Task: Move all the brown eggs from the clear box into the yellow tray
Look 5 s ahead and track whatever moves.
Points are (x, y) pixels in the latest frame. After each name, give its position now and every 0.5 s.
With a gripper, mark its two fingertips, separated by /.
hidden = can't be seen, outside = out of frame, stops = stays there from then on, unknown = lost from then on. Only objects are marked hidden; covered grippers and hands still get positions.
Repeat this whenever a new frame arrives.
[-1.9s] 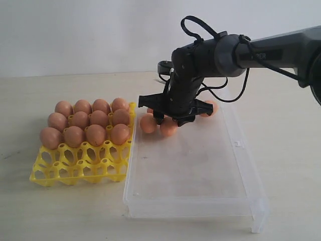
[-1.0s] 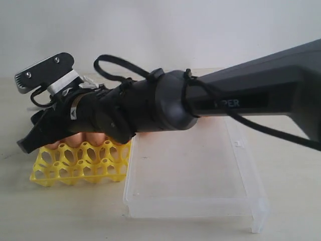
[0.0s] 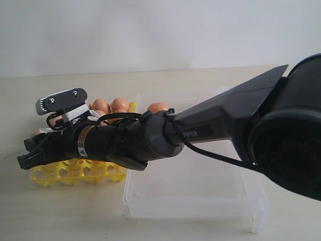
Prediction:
brown egg: hidden hidden hidden (148, 123) (148, 123) (148, 123) (147, 123) (149, 115) (116, 94) (67, 131) (61, 145)
robot's right gripper: (27, 144)/(50, 134) (23, 148)/(50, 136) (60, 115)/(90, 104) (186, 107)/(212, 99) (157, 108)/(180, 115) (146, 109)/(168, 113) (140, 118)/(161, 121) (138, 121)/(156, 122) (123, 74)/(143, 68) (60, 140)/(79, 129) (53, 150)/(71, 141)

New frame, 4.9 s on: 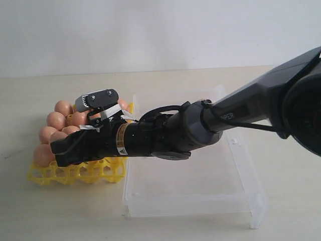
brown egg: (60, 144) (64, 148) (66, 151) stops
brown egg: hidden hidden (146, 128) (146, 128) (146, 128) (146, 128) hidden hidden hidden hidden (91, 151)
robot's right gripper: (54, 147)/(72, 139) (53, 149)/(76, 139) (100, 98)/(128, 94) (144, 113)/(164, 100) (144, 127)/(162, 111) (140, 132)/(156, 117) (141, 126)/(154, 114) (98, 114)/(117, 103) (72, 136)/(95, 127) (74, 145)/(98, 136) (93, 132)/(118, 120)

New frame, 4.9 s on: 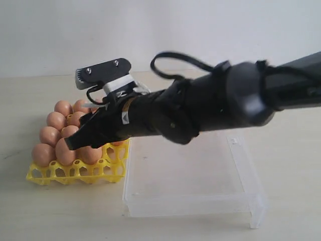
clear plastic box: (191, 153) (191, 153) (191, 153) (193, 152) (197, 149) (198, 148) (197, 147) stops
robot's right gripper: (81, 132)/(107, 121) (183, 95)/(208, 96) (203, 94)/(220, 109) (197, 99)/(209, 116) (198, 93)/(210, 110) (199, 99)/(210, 114) (177, 70)/(193, 81) (101, 84)/(122, 76) (92, 126)/(110, 111) (98, 139)/(115, 125) (105, 150)/(123, 136)

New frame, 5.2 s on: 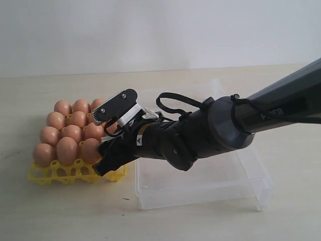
robot's right gripper: (102, 152)/(125, 133) (110, 101)/(111, 100) (204, 64)/(204, 64) (305, 76)/(305, 76) outside outside outside stops

